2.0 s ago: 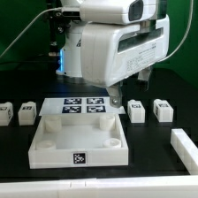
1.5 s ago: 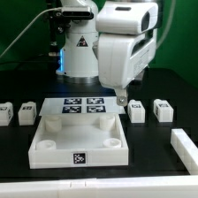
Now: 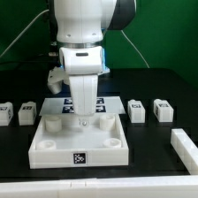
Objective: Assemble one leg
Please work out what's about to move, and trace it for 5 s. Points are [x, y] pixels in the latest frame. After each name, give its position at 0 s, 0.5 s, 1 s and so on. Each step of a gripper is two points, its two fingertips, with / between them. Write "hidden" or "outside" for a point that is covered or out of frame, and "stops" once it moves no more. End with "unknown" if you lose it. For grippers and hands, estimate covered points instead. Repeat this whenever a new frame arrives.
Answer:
white square tabletop: [79, 140] [80, 141] [82, 142] [95, 145] [112, 149] [129, 154] [137, 158] stops
robot gripper: [84, 127]/[84, 108] [83, 126]/[83, 114] [82, 126]/[82, 120] [94, 128]/[94, 124] [108, 131]/[108, 127] [124, 136]/[123, 131] [131, 139]/[129, 135] [132, 143]/[129, 132] [133, 148]/[128, 126] [132, 147]/[128, 125] [131, 138]/[137, 118]

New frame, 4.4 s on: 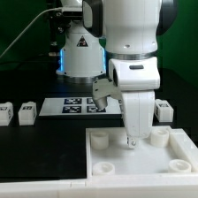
white table leg with tags: [163, 110] [163, 110] [163, 110] [163, 110] [163, 110] [163, 110] [163, 110] [163, 110] [164, 110] [166, 110] [168, 110]
robot gripper: [132, 148]/[127, 126] [129, 142]/[130, 121] [139, 121]/[162, 105] [143, 111]/[178, 102] [156, 105]/[191, 102] [160, 105]/[194, 104] [154, 109]/[189, 108] [153, 110]/[188, 110] [155, 113]/[184, 112] [159, 114]/[178, 114] [161, 113]/[176, 112]

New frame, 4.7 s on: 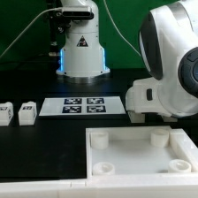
white table leg with tags: [168, 110] [168, 109] [169, 108] [169, 90] [170, 71] [172, 67] [178, 74] [187, 79] [184, 90] [183, 111] [180, 120]
robot gripper: [161, 114]/[176, 114] [161, 112]/[176, 112] [162, 110]/[177, 110] [161, 89]/[179, 88] [161, 66]/[181, 64] [162, 61]/[183, 58] [167, 68]/[188, 64] [175, 72]/[196, 69] [172, 83]/[195, 81] [170, 104]/[194, 102] [168, 112]/[193, 111]

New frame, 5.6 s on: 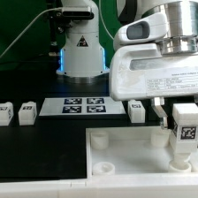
white table leg with tags: [185, 133] [183, 138] [182, 143] [178, 144] [178, 144] [178, 144] [178, 144] [178, 144] [178, 144] [181, 144] [180, 144]
robot gripper: [173, 125]/[196, 123] [171, 130]/[196, 129] [170, 136]/[196, 135] [159, 136]/[196, 134] [156, 136]/[196, 134] [156, 131]/[196, 128] [155, 126]/[196, 124] [154, 126]/[196, 124] [161, 133]/[196, 130] [169, 131]/[194, 132] [168, 128]/[189, 137]

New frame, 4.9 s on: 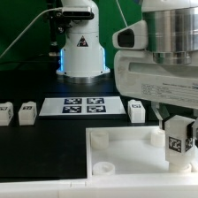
white table leg with tags: [180, 144] [179, 144] [178, 145] [178, 145] [178, 145] [180, 145] [181, 145] [183, 146] [183, 146] [183, 146] [185, 146]
robot gripper: [167, 129]/[190, 136] [172, 127]/[185, 141] [171, 125]/[186, 147] [165, 127]/[196, 141] [161, 131]/[196, 135] [166, 132]/[196, 135] [169, 131]/[193, 138] [176, 129]/[189, 142] [176, 127]/[195, 146] [168, 132]/[196, 143] [174, 134]/[196, 138]

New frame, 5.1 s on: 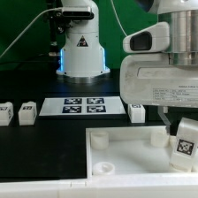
white table leg with tags: [186, 146] [184, 146] [183, 147] stops
robot gripper: [175, 134]/[196, 138] [177, 134]/[194, 143] [178, 134]/[190, 148] [170, 135]/[195, 150] [163, 138]/[196, 144] [165, 137]/[196, 141] [172, 136]/[194, 144] [177, 134]/[189, 151] [172, 133]/[193, 152] [167, 136]/[196, 144] [168, 137]/[196, 138]

